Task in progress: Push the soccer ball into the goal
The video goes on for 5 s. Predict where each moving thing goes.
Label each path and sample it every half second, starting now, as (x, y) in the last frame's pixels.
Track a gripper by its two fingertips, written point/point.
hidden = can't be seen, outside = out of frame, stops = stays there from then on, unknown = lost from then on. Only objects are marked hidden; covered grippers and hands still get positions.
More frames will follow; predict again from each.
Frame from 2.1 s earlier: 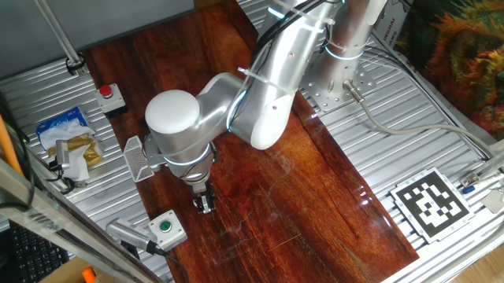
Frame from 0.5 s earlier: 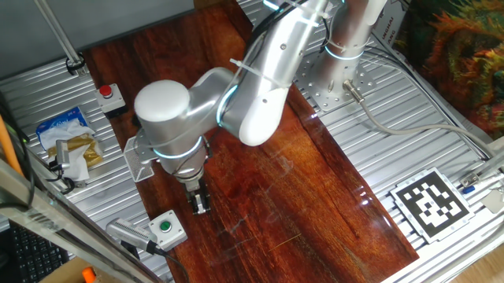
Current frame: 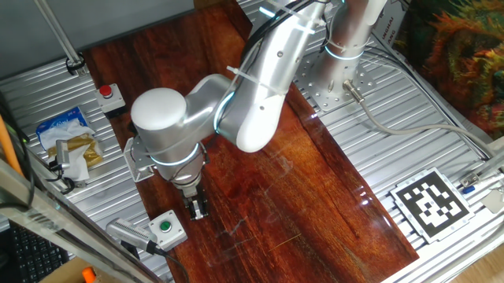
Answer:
small black and white soccer ball: (193, 202) (194, 202) (195, 201) (195, 200) (194, 199) (194, 198) (192, 194) (189, 189) (184, 183) (179, 182) (174, 183)
gripper: (201, 214)/(201, 214) (203, 212)/(203, 212) (203, 212)/(203, 212) (201, 210)/(201, 210) (202, 205)/(202, 205) (199, 206)/(199, 206) (197, 201)/(197, 201) (193, 196)/(193, 196) (190, 187)/(190, 187) (187, 184)/(187, 184) (188, 180)/(188, 180)

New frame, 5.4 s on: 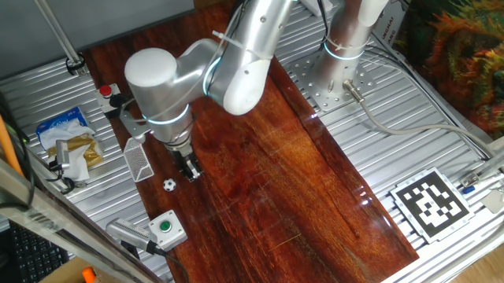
small black and white soccer ball: (169, 185) (169, 185) (169, 186) (168, 184) (168, 183) (167, 179) (165, 174) (164, 171) (162, 168) stops
gripper: (190, 178)/(190, 178) (182, 193)/(182, 193) (172, 197)/(172, 197) (170, 194)/(170, 194) (170, 191)/(170, 191) (170, 186)/(170, 186) (170, 182)/(170, 182) (172, 176)/(172, 176) (173, 166)/(173, 166) (175, 161)/(175, 161) (176, 161)/(176, 161)

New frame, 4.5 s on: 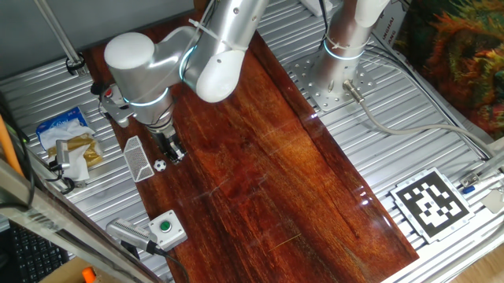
small black and white soccer ball: (160, 165) (160, 165) (157, 166) (145, 167) stops
gripper: (175, 161)/(175, 161) (176, 161)/(176, 161) (170, 168)/(170, 168) (167, 166)/(167, 166) (170, 160)/(170, 160) (171, 157)/(171, 157) (173, 155)/(173, 155) (183, 149)/(183, 149) (192, 149)/(192, 149) (208, 149)/(208, 149) (208, 150)/(208, 150)

